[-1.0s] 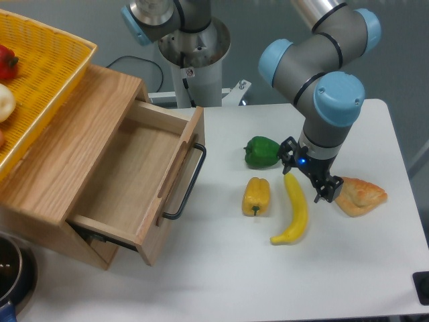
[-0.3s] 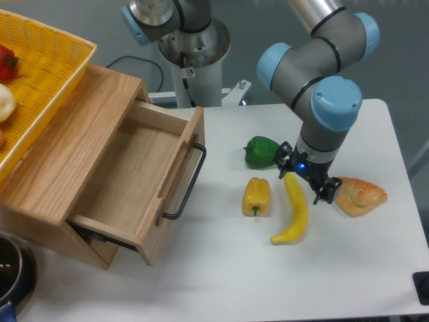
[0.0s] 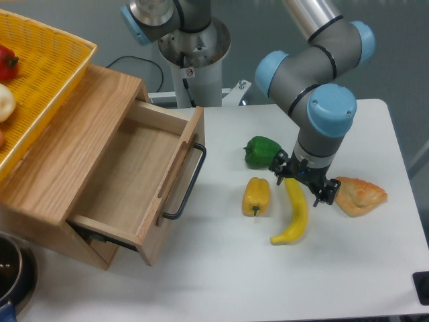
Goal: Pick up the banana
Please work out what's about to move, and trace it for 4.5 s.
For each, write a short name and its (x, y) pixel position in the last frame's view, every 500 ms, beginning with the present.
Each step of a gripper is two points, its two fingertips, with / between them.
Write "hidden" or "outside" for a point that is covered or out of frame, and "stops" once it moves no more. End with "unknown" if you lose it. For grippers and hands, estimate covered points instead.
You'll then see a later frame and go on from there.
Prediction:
gripper: (315, 202)/(280, 183) (313, 209)/(278, 192) (319, 232)/(284, 216) (298, 239)/(270, 223) (305, 230)/(278, 216) (309, 234)/(282, 221) (303, 234)/(282, 224) (297, 231)/(289, 227) (307, 232)/(298, 228) (298, 231)/(288, 226)

